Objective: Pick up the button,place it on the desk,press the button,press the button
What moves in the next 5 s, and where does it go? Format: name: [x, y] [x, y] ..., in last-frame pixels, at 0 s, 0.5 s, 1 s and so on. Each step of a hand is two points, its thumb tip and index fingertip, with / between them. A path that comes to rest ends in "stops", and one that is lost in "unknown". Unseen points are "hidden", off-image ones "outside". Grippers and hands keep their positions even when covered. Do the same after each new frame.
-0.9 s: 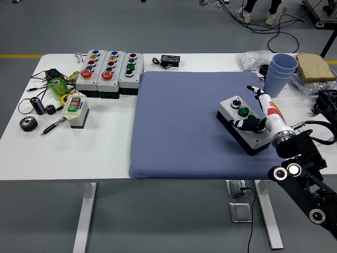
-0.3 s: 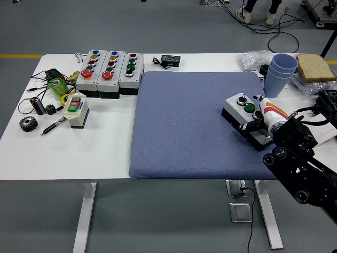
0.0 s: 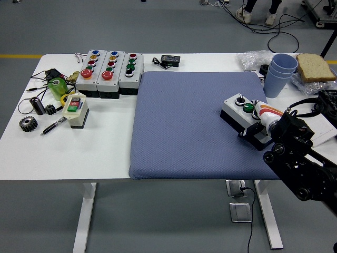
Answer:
grey button box with knob, green and red buttons: [249, 122] [251, 111] [215, 112] [205, 133] [203, 140] [205, 136] [207, 135] stops
white and black robot hand: [239, 135]/[252, 102] [246, 126]/[260, 93] [214, 131]/[214, 92] [207, 151]/[199, 114] [206, 157]/[196, 121] [208, 152]/[198, 115] [209, 144]/[200, 101] [213, 136]/[212, 90] [221, 150]/[225, 125] [224, 149]/[226, 126] [221, 151]/[227, 126]

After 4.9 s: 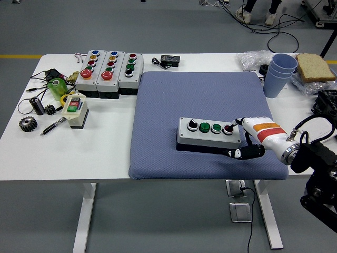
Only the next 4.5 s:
white and black robot hand: [223, 153]/[229, 128] [213, 142]/[219, 118] [212, 148]/[215, 125] [212, 140]/[217, 117] [235, 101]/[243, 81] [278, 83]/[276, 80] [298, 83]/[290, 85] [298, 86]/[291, 87] stops

